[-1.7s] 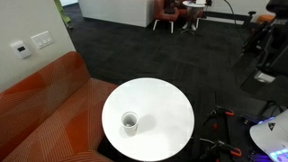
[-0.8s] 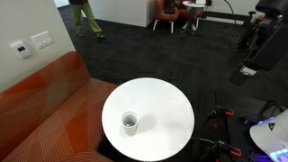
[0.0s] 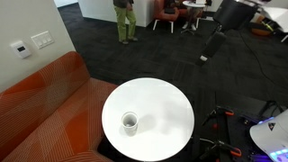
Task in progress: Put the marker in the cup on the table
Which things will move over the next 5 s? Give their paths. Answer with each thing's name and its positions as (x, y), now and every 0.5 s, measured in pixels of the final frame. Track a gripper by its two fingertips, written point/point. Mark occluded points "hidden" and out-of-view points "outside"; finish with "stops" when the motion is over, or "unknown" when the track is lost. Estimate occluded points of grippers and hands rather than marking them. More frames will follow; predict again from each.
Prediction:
gripper: (202, 55)/(198, 64) (192, 56)/(193, 64) (192, 57)/(193, 65) (187, 57)/(195, 64) (184, 61)/(199, 67) (182, 65)/(199, 71) (177, 65)/(195, 72) (162, 68)/(179, 76) (149, 72)/(166, 80) (145, 75)/(162, 83) (145, 80)/(163, 87)

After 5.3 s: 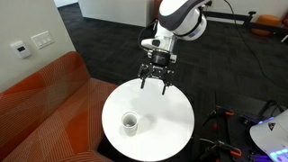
gripper: (143, 88)/(162, 94) (131, 94)/(150, 100) (124, 100)/(141, 105) (127, 108)/(136, 111) (129, 113)/(137, 115) (129, 116)/(137, 118) (127, 117)/(135, 119) (127, 118)/(134, 119) (124, 119)/(132, 121) (123, 121)/(131, 122) (123, 122)/(131, 123)

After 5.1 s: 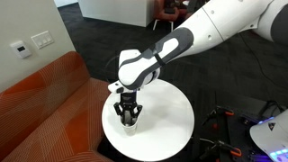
marker with blue cap: (129, 126) (128, 126) (128, 126) (127, 125) (126, 121) (126, 118) (133, 110) (141, 100) (149, 92) (153, 88) (154, 90)
gripper: (124, 122)/(131, 123) (124, 123)/(132, 124) (126, 124)/(130, 125) (125, 124)/(129, 124) (121, 119)/(125, 120) (122, 116)/(126, 117) (129, 110)/(133, 111) (141, 91)/(145, 93) (149, 82)/(152, 85) (152, 84)/(155, 86) (151, 86)/(152, 88)

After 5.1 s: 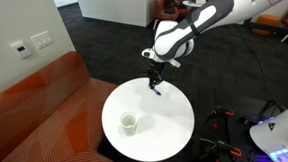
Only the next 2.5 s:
marker with blue cap: (154, 90) (155, 93) (155, 98) (154, 100) (152, 103) (151, 105)
gripper: (150, 86)/(152, 88) (149, 88)/(150, 90) (150, 94)/(150, 96) (147, 96)/(148, 98) (144, 92)/(147, 98) (144, 85)/(147, 92)

